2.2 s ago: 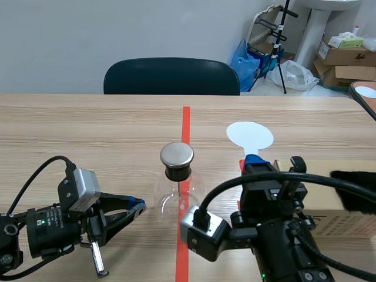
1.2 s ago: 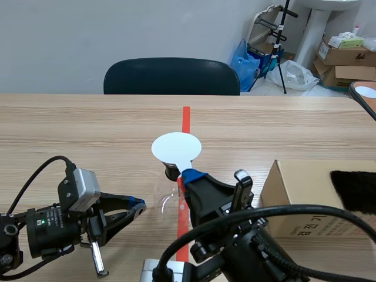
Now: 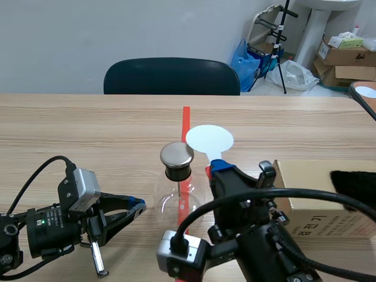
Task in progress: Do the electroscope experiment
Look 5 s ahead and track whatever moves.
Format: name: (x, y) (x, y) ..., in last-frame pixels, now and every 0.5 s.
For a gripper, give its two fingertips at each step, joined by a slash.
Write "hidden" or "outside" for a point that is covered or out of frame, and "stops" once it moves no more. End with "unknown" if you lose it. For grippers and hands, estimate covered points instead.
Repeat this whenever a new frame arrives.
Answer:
white paddle with red-taped handle: (211, 147) (258, 144) (268, 145) (236, 148) (187, 155) (176, 158) (177, 158) (181, 157) (227, 147) (252, 145) (269, 145)
robot's right gripper: (214, 172)/(215, 171) (257, 166)/(258, 165) (271, 166)/(272, 165) (231, 168)/(231, 167) (189, 182)/(189, 181) (183, 184)/(183, 184) (183, 184)/(183, 184) (184, 184)/(184, 183) (227, 169)/(227, 168) (262, 166)/(263, 165) (265, 166)/(265, 165)

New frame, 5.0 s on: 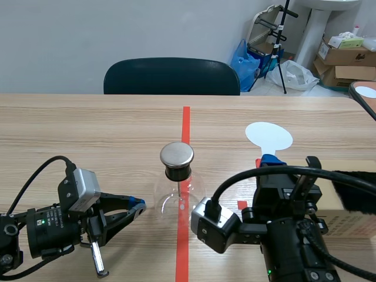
white paddle with red-taped handle: (269, 145) (269, 145) (269, 145) (269, 145) (269, 145) (269, 145) (269, 145) (269, 145) (270, 139) (271, 133) (291, 151)
robot's right gripper: (265, 166)/(265, 165) (265, 166)/(265, 165) (265, 166)/(265, 165) (265, 166)/(265, 165) (265, 166)/(265, 165) (265, 166)/(265, 165) (265, 166)/(265, 165) (265, 166)/(265, 165) (265, 166)/(265, 165) (266, 163)/(266, 162) (292, 165)/(293, 164)

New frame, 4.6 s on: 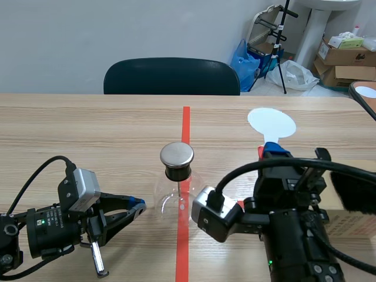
white paddle with red-taped handle: (271, 132) (296, 156) (318, 171) (321, 184) (318, 194) (311, 198) (315, 202) stops
robot's left gripper: (145, 206)/(145, 206) (144, 206)/(144, 206) (106, 236)/(106, 236) (77, 245)/(76, 249) (89, 198)/outside (87, 188)/outside (87, 185)/(88, 281) stops
robot's right gripper: (267, 155)/(268, 154) (296, 173)/(296, 172) (327, 195)/(328, 194) (331, 210)/(332, 209) (323, 216)/(323, 215) (316, 225)/(317, 224) (317, 230)/(318, 230) (314, 239)/(327, 219) (308, 250)/(335, 206) stops

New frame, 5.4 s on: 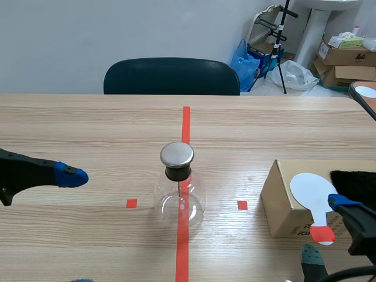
robot's left gripper: (87, 185)/(88, 280) (87, 185)/(88, 280) (87, 185)/(88, 280) (87, 185)/(88, 280) (87, 185)/(88, 280) (87, 185)/(88, 280) (87, 185)/(88, 280) (87, 185)/(88, 281) (83, 176)/(88, 261) (75, 141)/(116, 193) (59, 116)/(119, 158)
robot's right gripper: (306, 250)/(333, 206) (306, 250)/(333, 206) (306, 250)/(333, 206) (306, 250)/(333, 206) (306, 250)/(333, 206) (310, 250)/(338, 206) (310, 250)/(338, 206) outside/(347, 238) outside (325, 207)/outside (285, 165)/(342, 112)

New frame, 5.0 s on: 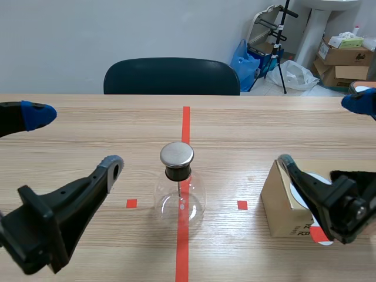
robot's left gripper: (59, 116)/(119, 158) (40, 124)/(103, 157) (32, 122)/(96, 156) (33, 126)/(96, 160) stops
robot's right gripper: (285, 165)/(342, 112) (240, 176)/(290, 125) (235, 191)/(283, 139) (235, 190)/(283, 138) (235, 191)/(283, 139) (255, 176)/(306, 131) (269, 184)/(318, 136) (269, 185)/(319, 137) (271, 192)/(320, 144) stops

